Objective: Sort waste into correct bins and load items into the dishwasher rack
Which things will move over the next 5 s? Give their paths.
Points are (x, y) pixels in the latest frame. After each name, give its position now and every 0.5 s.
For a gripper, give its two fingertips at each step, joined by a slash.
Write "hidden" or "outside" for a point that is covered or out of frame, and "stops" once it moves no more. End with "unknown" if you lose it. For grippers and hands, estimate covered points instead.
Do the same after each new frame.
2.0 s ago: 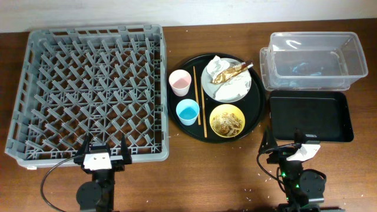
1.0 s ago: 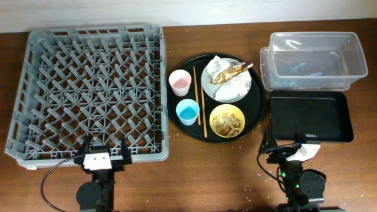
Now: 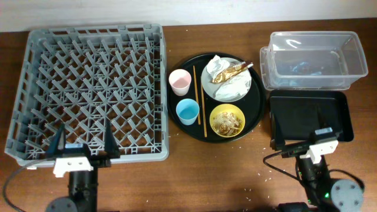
gold wrapper: (232, 72) (232, 72) (232, 72) (232, 72) (232, 71) hidden (312, 67) hidden hidden (317, 67) (317, 67)
crumpled white napkin: (229, 79) (229, 79) (229, 79) (229, 79) (230, 77) (246, 62) (296, 66) hidden hidden (309, 69) (309, 69)
yellow bowl: (227, 121) (227, 121) (227, 121) (227, 121) (227, 121) (227, 121) (227, 121) (227, 121) (227, 121) (229, 121) (261, 112)
food scraps: (227, 124) (227, 124) (227, 124) (227, 124) (227, 124) (227, 124) (227, 124) (227, 124) (227, 124) (229, 125) (266, 118)
robot's left gripper: (64, 124)/(106, 121) (70, 85)/(109, 85) (94, 84)/(125, 82) (97, 84)/(126, 82) (98, 84)/(127, 83) (98, 84)/(127, 83) (98, 85)/(127, 83) (90, 80)/(121, 79) (80, 80)/(116, 80) stops
robot's right gripper: (274, 114)/(313, 104) (255, 79)/(285, 68) (220, 59)/(245, 64) (213, 72)/(226, 78) (224, 78)/(225, 78) (239, 59)/(239, 59) (310, 44)/(321, 52) (281, 61)/(302, 71) (208, 105)/(221, 107) (211, 118)/(212, 118) (243, 96)/(243, 96)

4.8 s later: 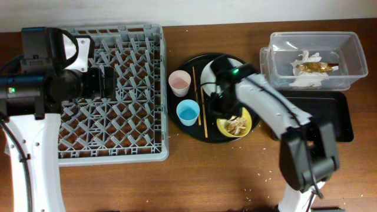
yellow bowl: (234, 121) (303, 99) (312, 96) (315, 93) (323, 96) (271, 93) (238, 111) (234, 115) stops
food scraps: (235, 125) (312, 107) (309, 117) (309, 120) stops
blue cup: (188, 112) (188, 112) (188, 112) (188, 112) (188, 112) (188, 112) (188, 112) (188, 112) (188, 112) (201, 99) (200, 93)
robot's left gripper: (80, 81)/(116, 80) (80, 81)/(116, 80) (80, 81)/(116, 81) (80, 81)/(116, 81) (80, 81)/(116, 81) (80, 81)/(116, 81) (80, 81)/(116, 81) (80, 81)/(116, 81) (79, 78)/(115, 78) (84, 78)/(118, 78) (145, 77)/(160, 79)
robot's right gripper: (218, 117)/(218, 117) (294, 91)/(294, 91) (297, 91)/(297, 91) (320, 88)/(320, 88) (335, 92)/(335, 92) (279, 84)/(279, 84) (219, 117)/(219, 117) (214, 120)/(222, 118) (193, 106)/(205, 105) (198, 113)/(198, 113) (214, 92)/(214, 92)

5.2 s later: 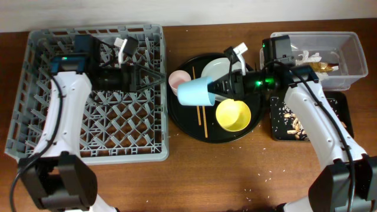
blue cup: (196, 92) (181, 83) (179, 81) (155, 87) (123, 102) (134, 110) (145, 119) (150, 122) stops
pink cup: (180, 82) hidden hidden (180, 82) (180, 82) (180, 82) (180, 82) (181, 79) (183, 74) (180, 70) (160, 68)
robot's left gripper: (161, 79)/(164, 78) (183, 86)/(182, 86) (184, 87)/(184, 88) (149, 92)/(157, 91) (116, 107)/(135, 106) (136, 121)/(153, 123) (117, 86)/(144, 86) (97, 74)/(125, 71) (106, 72)/(133, 69) (162, 76)/(166, 74) (165, 76)/(163, 75)
robot's right gripper: (207, 89)/(207, 89) (191, 80)/(191, 80) (186, 81)/(188, 80) (197, 80)/(207, 80) (210, 90)/(227, 92) (212, 91)/(229, 93) (197, 66)/(213, 69) (187, 79)/(200, 81) (205, 80)/(206, 80) (182, 73)/(183, 74) (161, 71)/(161, 71)

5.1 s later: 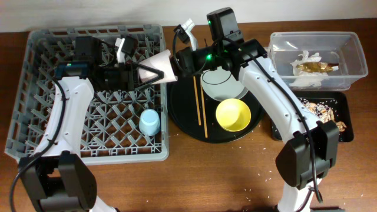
yellow bowl: (233, 115) (233, 115) (233, 115) (233, 115) (233, 115) (233, 115) (233, 115) (233, 115) (234, 115) (203, 93) (170, 69)
pink cup: (158, 68) (135, 66) (149, 82) hidden (150, 95) (150, 95) hidden (150, 95) (150, 95) hidden hidden
robot's left gripper: (165, 76)/(163, 75) (138, 73)/(141, 71) (134, 87)/(152, 90) (137, 98)/(156, 101) (128, 75)/(152, 77) (157, 76)/(179, 78) (201, 91)/(219, 93) (215, 107)/(223, 108) (218, 111)/(222, 112) (202, 85)/(202, 85) (121, 21)/(121, 21)
robot's right gripper: (161, 71)/(162, 71) (185, 69)/(197, 73) (207, 81)/(222, 84) (209, 82)/(225, 85) (241, 83)/(258, 85) (248, 105)/(267, 107) (260, 100)/(278, 107) (289, 99)/(312, 112) (287, 98)/(314, 113) stops

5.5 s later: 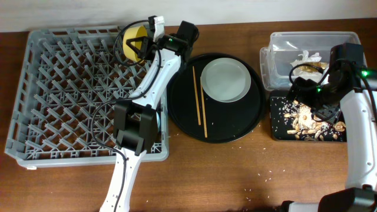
yellow bowl: (135, 44) (134, 43) (133, 42) (133, 42) (144, 48) (145, 53) (145, 55) (145, 55) (145, 55) hidden hidden
robot's left gripper: (128, 42)/(128, 42) (127, 42)/(127, 42) (127, 41)/(127, 41) (127, 42)/(127, 42) (134, 50)/(143, 51) (135, 49)/(158, 52) (199, 60)/(219, 64) (198, 78)/(210, 79) (207, 83)/(208, 83) (205, 69)/(205, 69) (125, 18)/(125, 18)

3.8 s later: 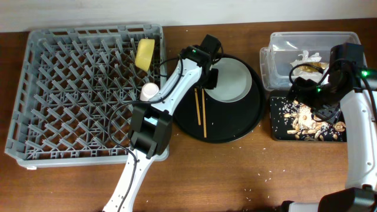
grey plate: (227, 80) hidden hidden hidden (117, 53) (117, 54) hidden (118, 55) stops
wooden chopstick: (197, 95) (197, 95) (197, 95) (197, 95) (197, 95) (197, 95) (197, 95) (197, 95) (196, 94) (192, 89) (179, 71)
robot's left gripper: (203, 83)/(212, 84) (207, 84)/(207, 84) (168, 28)/(168, 28) (87, 24)/(87, 24) (102, 40)/(102, 40) (106, 34)/(133, 45) (177, 55)/(206, 64) (189, 86)/(210, 88) (194, 93)/(200, 93) (194, 90)/(194, 90) (188, 60)/(188, 60)

